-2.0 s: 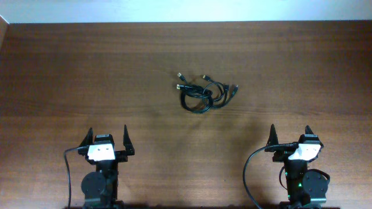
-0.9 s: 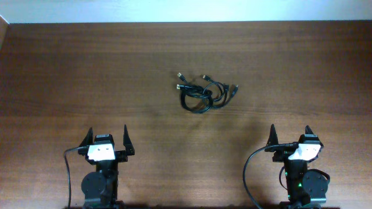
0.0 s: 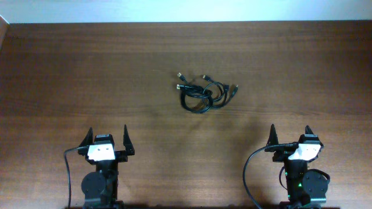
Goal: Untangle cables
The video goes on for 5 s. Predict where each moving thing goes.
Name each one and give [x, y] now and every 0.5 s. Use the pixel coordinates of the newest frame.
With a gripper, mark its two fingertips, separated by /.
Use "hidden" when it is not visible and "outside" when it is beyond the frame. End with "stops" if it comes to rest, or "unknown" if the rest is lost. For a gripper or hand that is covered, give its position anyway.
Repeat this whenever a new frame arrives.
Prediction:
medium black cable: [196, 96] [196, 96] [196, 96] [196, 96] [196, 96] [196, 96] [196, 96] [196, 96] [196, 96] [214, 76] [219, 71]
long black cable: [206, 96] [206, 96] [206, 96] [206, 96] [206, 96] [206, 96] [206, 96] [207, 96] [207, 95] [215, 67] [216, 56]
thin black cable with loop: [212, 91] [212, 91] [212, 91] [212, 91] [212, 91] [212, 91] [213, 90] [213, 88] [214, 87] [211, 49] [213, 33]
robot's left gripper: [92, 128]/[124, 125] [113, 120]/[144, 128] [111, 99]/[145, 115] [117, 80]/[151, 104] [117, 80]/[152, 111] [132, 110]/[158, 124] [134, 83]/[159, 100] [136, 80]/[160, 98] [136, 80]/[160, 98] [137, 81]/[160, 99] [146, 90]/[165, 101]
robot's right gripper: [273, 126]/[305, 127] [272, 121]/[305, 118] [278, 126]/[315, 114] [279, 81]/[317, 72] [274, 103]/[310, 94] [262, 94]/[293, 82] [233, 78]/[252, 69] [213, 85]/[225, 71] [218, 81]/[218, 80] [212, 43]/[212, 43] [236, 18]/[236, 18]

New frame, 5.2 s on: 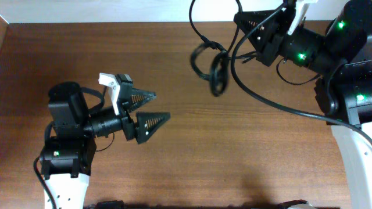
medium black cable: [217, 72] [215, 68] [203, 79] [193, 84] [184, 87] [170, 104] [162, 96] [160, 75] [202, 70] [200, 77] [174, 89]
long black cable: [214, 57] [213, 53] [199, 64] [194, 73] [191, 80] [182, 105] [175, 103] [174, 82] [208, 83] [205, 87] [184, 93]
thin black cable with loop: [214, 32] [215, 30] [196, 39] [202, 48] [215, 55] [211, 109] [202, 120] [194, 96] [219, 104] [217, 113] [200, 125]
robot's left gripper: [155, 94]/[170, 114] [174, 107]/[174, 141] [168, 83]/[189, 104] [181, 87]/[189, 93] [187, 96]/[188, 96] [173, 108]/[174, 110] [148, 77]/[149, 78] [150, 62]/[152, 62] [149, 61]/[151, 62] [146, 76]/[173, 85] [147, 81]/[177, 97]
robot's right gripper: [236, 17]/[236, 17] [233, 15]/[234, 15] [206, 30]/[206, 30] [184, 37]/[184, 37] [231, 29]/[231, 29] [227, 38]/[248, 32] [216, 69]/[227, 58] [191, 77]/[192, 75] [223, 55]/[223, 55] [206, 59]/[206, 59] [205, 68]/[205, 68]

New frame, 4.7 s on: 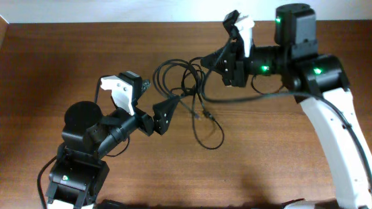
medium black cable: [179, 82] [171, 93] [136, 87] [133, 84] [152, 84] [153, 79] [169, 74] [170, 72] [146, 74] [122, 77] [113, 82]
long black cable: [187, 87] [183, 98] [159, 86] [157, 85] [168, 92] [174, 86] [200, 73] [232, 68] [274, 77] [316, 85] [308, 87]
thin black cable with loop: [202, 113] [199, 134] [171, 119] [166, 118] [175, 126] [188, 119] [215, 99] [244, 88] [275, 92] [307, 95] [300, 96]
robot's left gripper: [151, 81]/[179, 97] [148, 81]/[178, 96] [136, 79]/[136, 79] [105, 92]/[105, 92] [143, 83]/[143, 83] [148, 72]/[148, 72] [151, 73]/[152, 74] [147, 71]/[147, 71] [93, 64]/[93, 64] [55, 62]/[56, 62] [62, 62]/[63, 61]
robot's right gripper: [203, 62]/[203, 62] [196, 74]/[196, 74] [195, 80]/[195, 80] [219, 66]/[222, 45] [185, 87]/[196, 65] [178, 77]/[178, 77] [227, 43]/[227, 43] [304, 33]/[305, 33] [349, 35]/[349, 35] outside [319, 16]/[319, 16]

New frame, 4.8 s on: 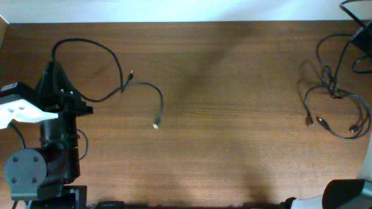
medium black cable: [108, 78] [121, 88] [139, 106] [162, 135] [162, 135] [162, 135] [162, 135] [164, 115] [189, 53] [280, 46] [364, 62]
long black cable: [342, 90] [258, 83] [192, 77] stops
thin black cable with loop: [325, 98] [262, 94] [212, 92] stops
robot's left gripper: [55, 62]/[56, 62] [86, 56]/[88, 56] [111, 61]/[113, 62] [146, 78]/[157, 89] [123, 84]/[141, 83] [113, 83]/[129, 77] [111, 83]/[127, 76] [108, 83]/[125, 75] [109, 89]/[127, 80] [109, 92]/[128, 83] [110, 96]/[129, 86]
robot's right gripper: [367, 29]/[367, 29] [240, 3]/[243, 3] [204, 45]/[229, 32] [198, 78]/[213, 58] [181, 109]/[186, 84] [171, 125]/[163, 101] [167, 130]/[166, 130] [167, 97]/[167, 96] [202, 9]/[202, 8] outside outside

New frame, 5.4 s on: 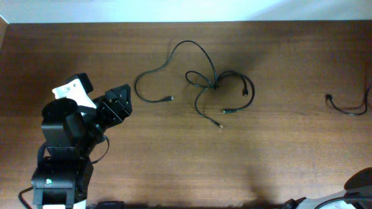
long black cable: [192, 77] [192, 77] [192, 77] [192, 77] [192, 77] [192, 70] [196, 35] [200, 32] [203, 29] hidden hidden
thin black cable with loop: [212, 92] [212, 92] [212, 92] [212, 92] [212, 92] [209, 88] [196, 70] [192, 86] [187, 103] stops
robot's left gripper: [109, 96]/[128, 86] [107, 95]/[128, 85] [107, 96]/[130, 85] [107, 94]/[129, 83] [108, 94]/[130, 83] [108, 94]/[130, 83] [108, 95]/[133, 84] [118, 95]/[143, 84] [121, 95]/[145, 85] [123, 95]/[147, 85] [127, 85]/[151, 79]
robot's right gripper: outside [317, 32]/[342, 15] [239, 65]/[252, 47] [213, 55]/[229, 49] [206, 66]/[212, 63] [200, 53]/[200, 53] outside outside outside outside outside

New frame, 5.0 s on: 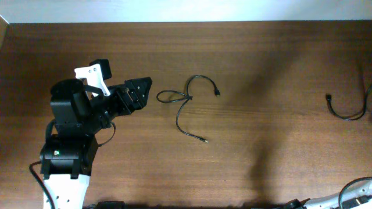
thin black cable with loop: [187, 103] [187, 103] [187, 103] [187, 103] [187, 103] [183, 96] [175, 84] [167, 72] [219, 54] [270, 35] [311, 20]
robot's left gripper: [127, 85]/[151, 79] [128, 85]/[151, 79] [131, 85]/[154, 81] [130, 86]/[153, 84] [130, 86]/[153, 84] [129, 85]/[153, 84] [127, 85]/[152, 83] [127, 84]/[152, 84] [127, 88]/[153, 88] [128, 94]/[154, 95] [128, 94]/[154, 95]
robot's right gripper: outside outside [303, 23]/[321, 9] [225, 49]/[241, 23] [196, 87]/[205, 62] [184, 98]/[191, 77] [165, 98]/[165, 98] [162, 54]/[162, 54] outside outside outside

